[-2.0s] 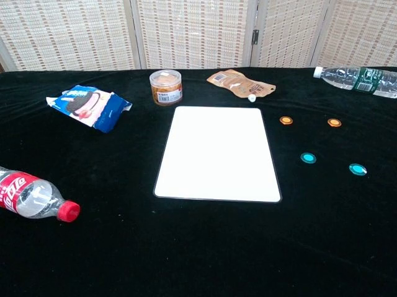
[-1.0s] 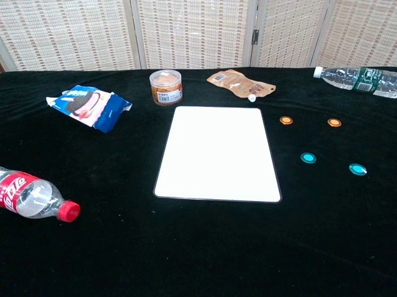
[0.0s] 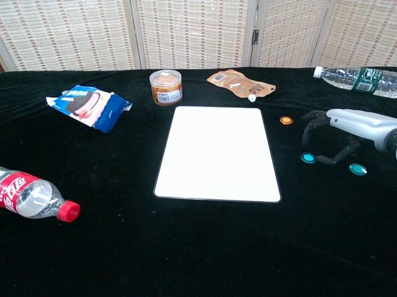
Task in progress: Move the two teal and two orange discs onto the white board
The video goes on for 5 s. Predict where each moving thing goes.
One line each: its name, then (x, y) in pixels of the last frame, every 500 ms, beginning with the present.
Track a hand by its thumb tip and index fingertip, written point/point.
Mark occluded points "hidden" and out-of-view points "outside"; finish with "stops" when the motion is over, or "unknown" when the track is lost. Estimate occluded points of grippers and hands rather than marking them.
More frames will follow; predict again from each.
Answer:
teal disc: (308, 158) (308, 158) (308, 158) (302, 152) (275, 150) (230, 164) (212, 170) stops
robot hand: (318, 158)/(304, 144) (314, 163)/(302, 150) (312, 164)/(301, 153) (305, 160)/(295, 149) (279, 155)/(267, 142) (238, 162)/(220, 141) (268, 157)/(249, 136) (337, 167)/(320, 146) (363, 178)/(348, 160) (364, 177)/(351, 164) (362, 170)/(349, 157)

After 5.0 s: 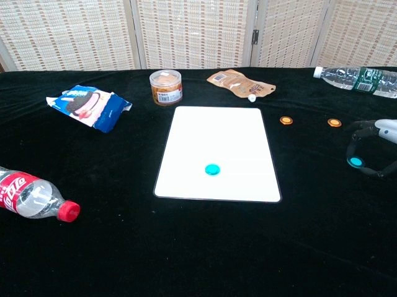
teal disc: (355, 162) (285, 149) (246, 159) (236, 165) (234, 173) stops
orange disc: (286, 120) (286, 120) hidden (286, 120) (286, 120) (286, 120) (286, 120) (286, 120) (287, 121) (288, 116) (256, 122)
robot hand: (362, 170)/(349, 157) (290, 157)/(278, 144) (252, 166)/(240, 154) (242, 173)/(230, 161) (250, 164)/(233, 147) (288, 129)/(274, 111) (299, 119)/(288, 105) (292, 123)/(283, 113) (290, 125)/(283, 117) (292, 120)/(285, 112) (262, 127)/(252, 118)

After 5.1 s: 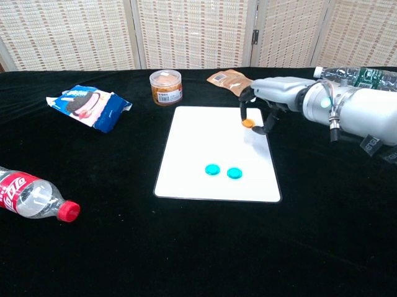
orange disc: (248, 123) (218, 138) (213, 139) (210, 141) stops
orange disc: hidden hidden hidden hidden (334, 123) (334, 123) (334, 123) (334, 123) (319, 113) (259, 121) (234, 132)
robot hand: (254, 129)/(244, 119) (225, 143)/(214, 134) (220, 140)/(207, 126) (261, 129)/(247, 112) (323, 117)/(311, 101) (340, 125)/(331, 113) (339, 127)/(331, 117) (337, 127)/(329, 118) (323, 118)/(314, 109) (263, 126)/(253, 118) (238, 138)/(228, 130)

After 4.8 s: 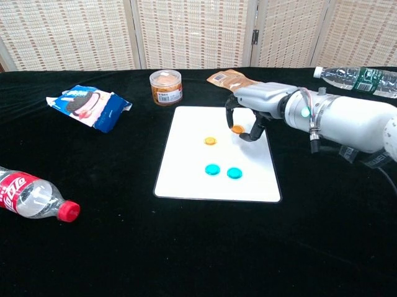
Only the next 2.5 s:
orange disc: (238, 129) (230, 136) (229, 137) (228, 142) stops
robot hand: (241, 135)/(231, 127) (233, 142)/(223, 134) (232, 144)/(222, 135) (241, 134)/(226, 119) (281, 100)/(265, 80) outside

